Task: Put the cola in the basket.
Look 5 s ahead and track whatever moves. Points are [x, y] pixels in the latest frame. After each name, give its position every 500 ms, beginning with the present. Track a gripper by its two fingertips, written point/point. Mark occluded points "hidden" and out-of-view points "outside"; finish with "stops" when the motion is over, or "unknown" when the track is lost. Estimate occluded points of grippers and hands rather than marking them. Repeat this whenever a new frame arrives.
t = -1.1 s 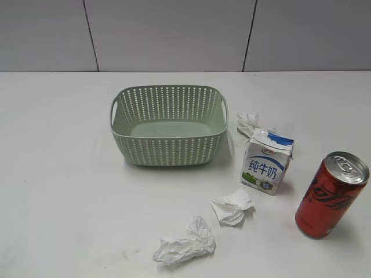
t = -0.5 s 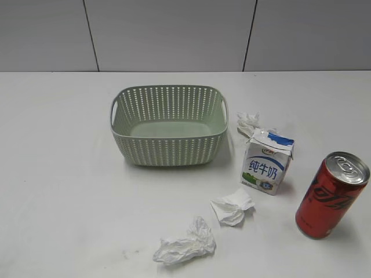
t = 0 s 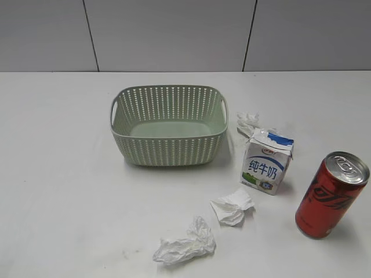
red cola can: [332, 195] [332, 195] [332, 195] [332, 195] [332, 195] [332, 195] [332, 195] [331, 195] [330, 195] [338, 137] [314, 52]
robot's right gripper: outside outside outside outside outside [338, 155]/outside [324, 170]/[369, 169] [315, 190]/[357, 188] [317, 189]/[355, 188] [323, 126]/[362, 122] [296, 41]/[332, 39]

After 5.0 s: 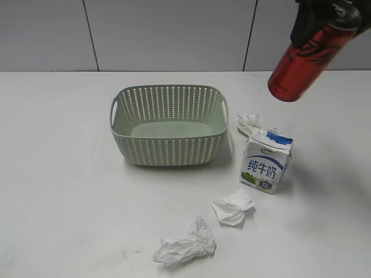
red cola can: [314, 52] [260, 73] [206, 94] [185, 105] [186, 110] [185, 107] stops
robot's right gripper: [296, 41]/[332, 39] [206, 49]/[236, 47] [171, 88]/[197, 82] [174, 97]/[199, 90] [174, 105]/[198, 98] [167, 93]/[196, 86] [168, 54]/[200, 47] [235, 15]/[268, 13] [343, 54]/outside outside outside

